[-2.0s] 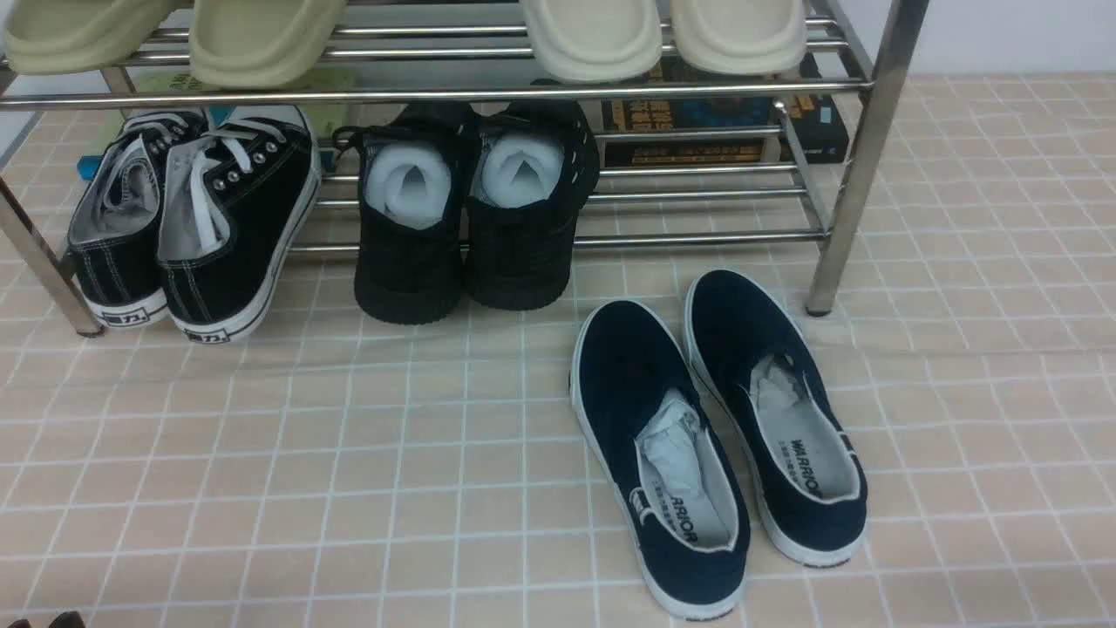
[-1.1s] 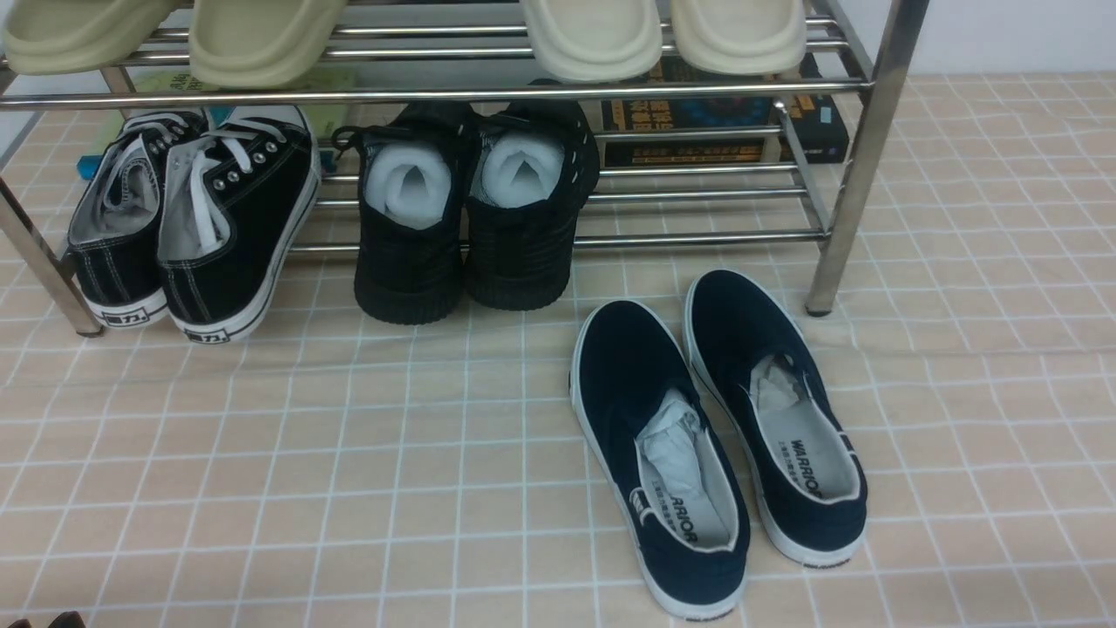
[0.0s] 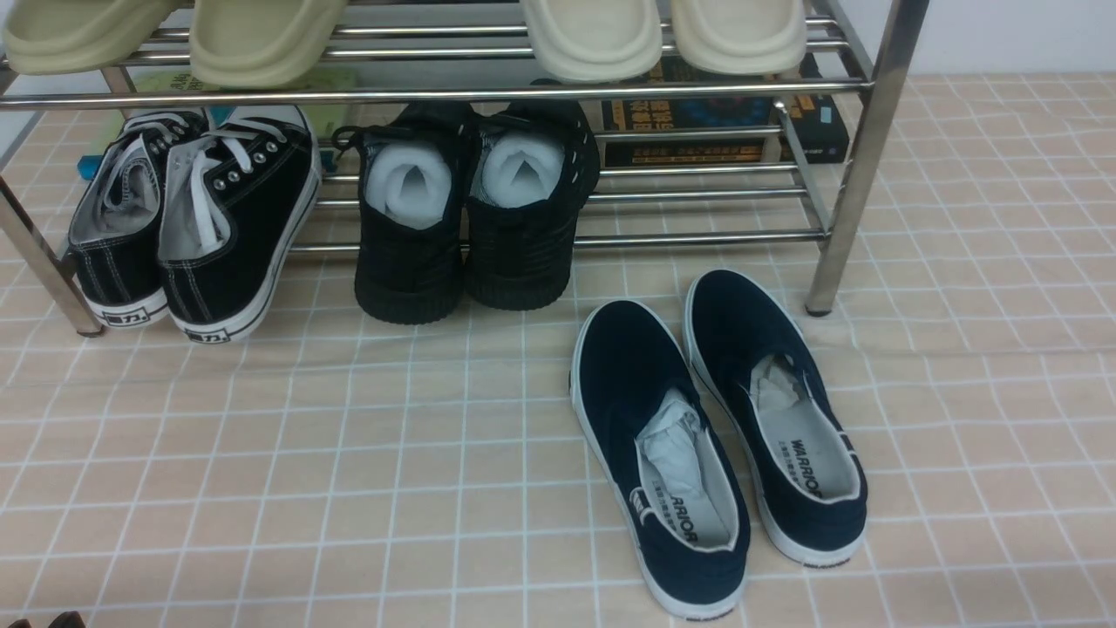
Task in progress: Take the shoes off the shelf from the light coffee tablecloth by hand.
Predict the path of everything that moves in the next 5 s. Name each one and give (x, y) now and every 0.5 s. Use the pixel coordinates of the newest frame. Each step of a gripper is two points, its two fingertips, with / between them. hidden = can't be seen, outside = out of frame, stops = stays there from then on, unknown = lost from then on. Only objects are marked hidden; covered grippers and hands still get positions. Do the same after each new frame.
black knit sneaker: (415, 209) (415, 209) (415, 209) (415, 209) (415, 209) (416, 209) (417, 207) (418, 206) (356, 237) (279, 276) (297, 363)
robot's left gripper: outside (65, 603)/(87, 580) (51, 568)/(54, 541) (89, 528)/(89, 528) (191, 411)/(194, 410) (321, 223)/(374, 196) (351, 236)/(399, 205) (380, 265)/(395, 255) (350, 248)/(353, 247) (189, 254)/(193, 253) (183, 463)/(187, 462)
robot's right gripper: outside outside outside outside (1073, 517)/(1074, 517) (1064, 510)/(1066, 509) (1063, 510)/(1067, 509) (1059, 511)/(1065, 510) (1059, 524)/(1067, 523) stops

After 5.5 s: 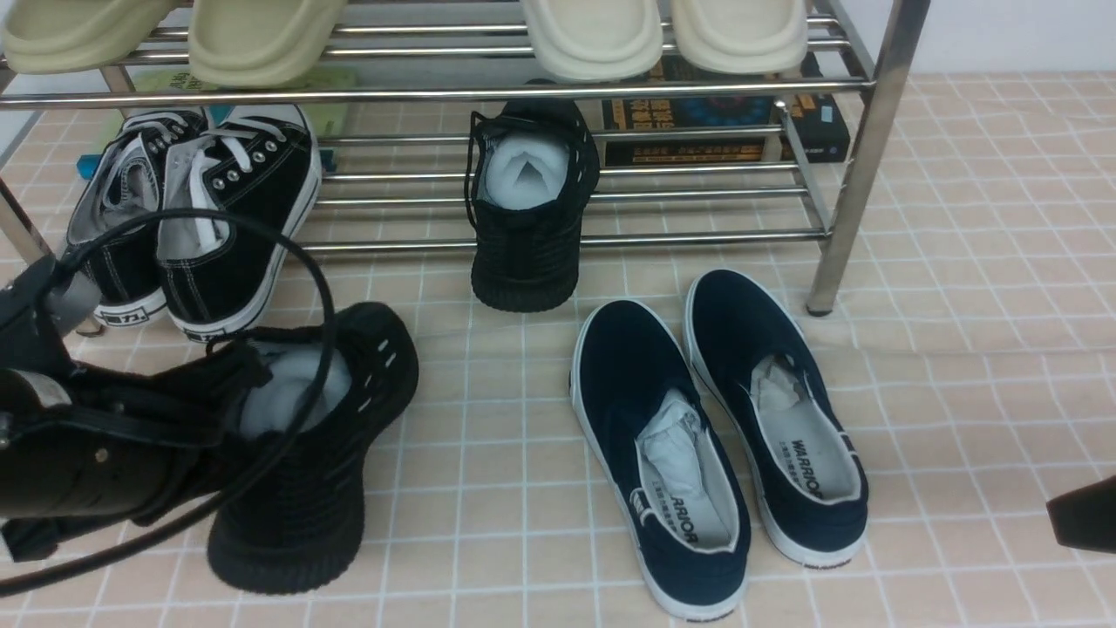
black knit sneaker: (314, 445) (322, 477) (327, 483) (332, 489) stops
black knit sneaker: (530, 201) (530, 201) (530, 201) (530, 201) (530, 201) (530, 201) (530, 201) (533, 219) (506, 240) (432, 360) (422, 428)
robot's left gripper: (241, 462)/(245, 459) (252, 472)/(264, 462) (221, 479)/(276, 452) (44, 370)/(46, 370) (76, 487)/(78, 487) (105, 482)/(108, 481) (106, 477)/(110, 476) (105, 474)/(110, 472) (102, 474)/(109, 472) (102, 478)/(110, 476) (105, 491)/(113, 489)
robot's right gripper: (1058, 526)/(1069, 524) (1049, 512)/(1062, 510) (1051, 488)/(1061, 483) (904, 490)/(906, 488) (619, 344)/(622, 342) (465, 213)/(501, 202) (475, 213)/(524, 194) (485, 242)/(499, 237) (459, 257)/(463, 256) (316, 334)/(321, 331) (379, 423)/(383, 419)

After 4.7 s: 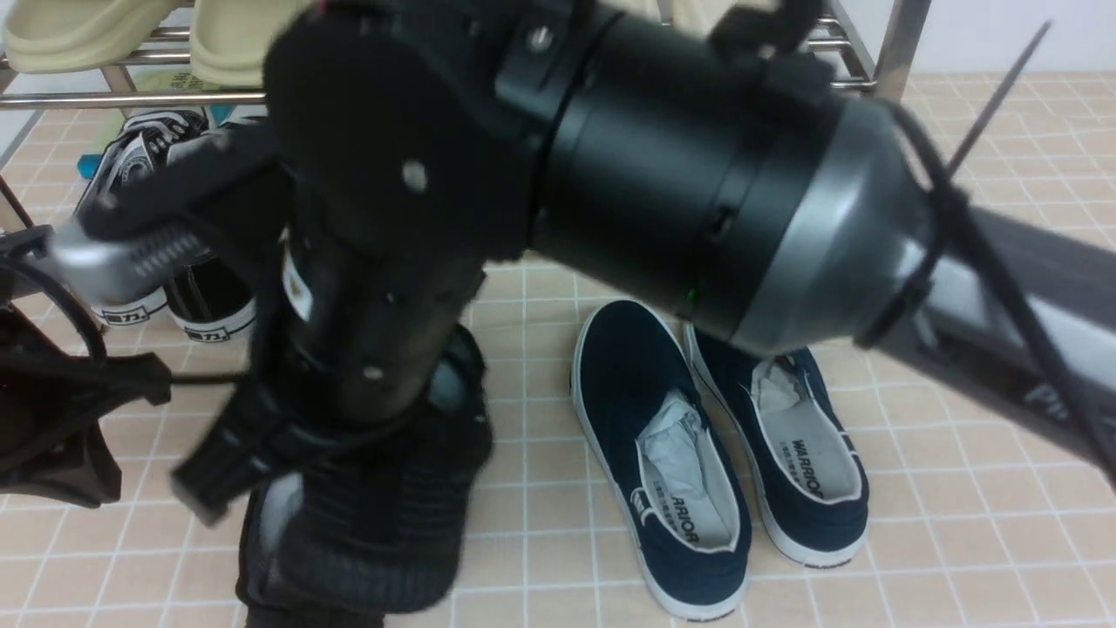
black knit sneaker: (384, 457) (456, 402) (476, 413) (479, 444) (477, 480) stops
robot's left gripper: (105, 492)/(112, 490) (106, 491)/(114, 489) (107, 491)/(116, 488) (107, 491)/(116, 488) (107, 486)/(117, 483) (106, 485)/(119, 482) (105, 485)/(119, 481) (105, 486)/(120, 481) (103, 486)/(122, 481) (58, 508)/(80, 503) (7, 512)/(32, 509)
robot's right gripper: (321, 445)/(325, 441) (402, 387)/(406, 383) (410, 423)/(414, 419) (410, 467)/(414, 462) (367, 532)/(410, 489) (320, 494)/(390, 433) (382, 368)/(451, 305) (871, 175)/(879, 166) outside (907, 462)/(907, 462) (877, 469)/(878, 467)

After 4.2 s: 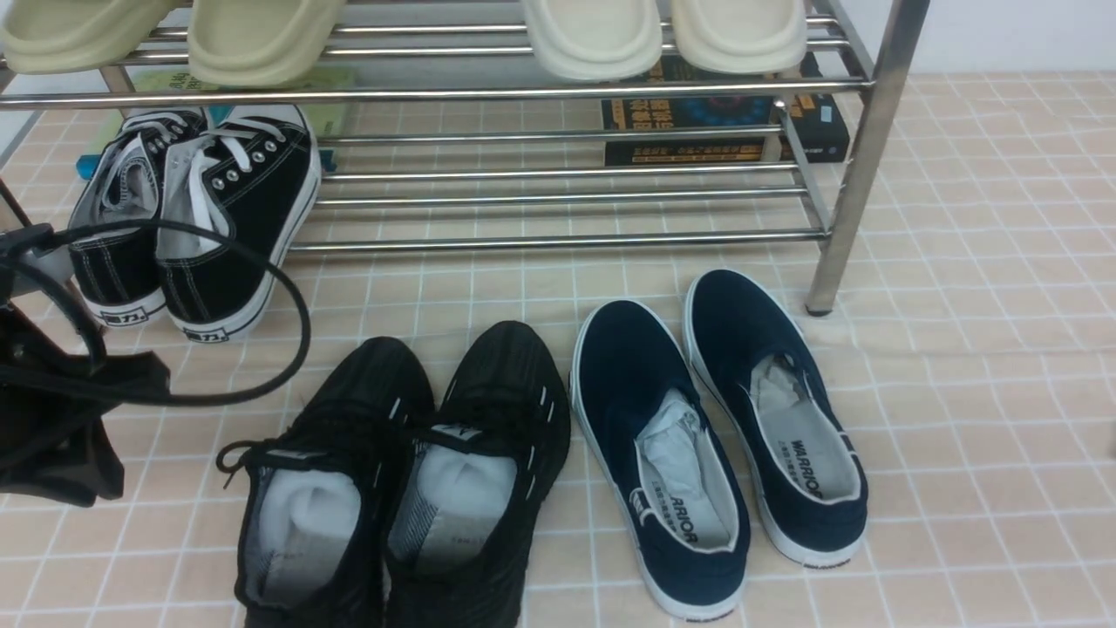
robot's left gripper: (97, 491)/(117, 485) (44, 510)/(68, 506) outside/(22, 509) outside/(17, 518) outside/(18, 516) outside/(18, 517) (4, 526)/(35, 522) outside outside outside outside
robot's right gripper: outside (879, 469)/(879, 468) (877, 469)/(878, 466) (879, 480)/(881, 475) outside outside outside outside outside outside outside

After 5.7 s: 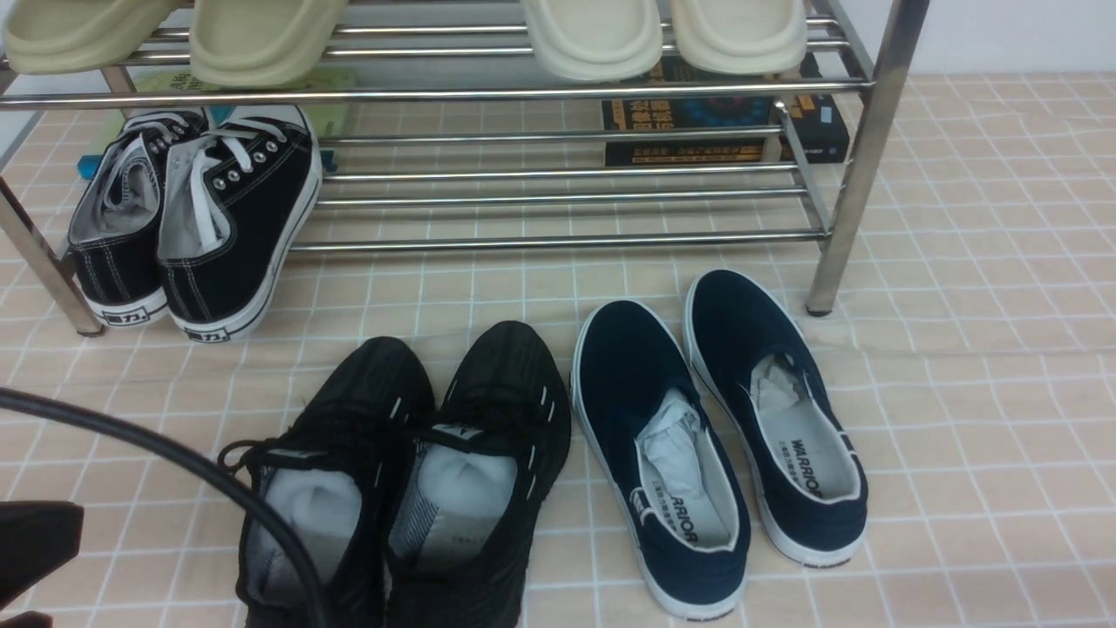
robot's left gripper: (66, 533)/(66, 534) (67, 530)/(68, 530) (107, 561)/(107, 561) (179, 432)/(181, 432) (167, 404)/(170, 404) (115, 457)/(119, 458) outside outside stops

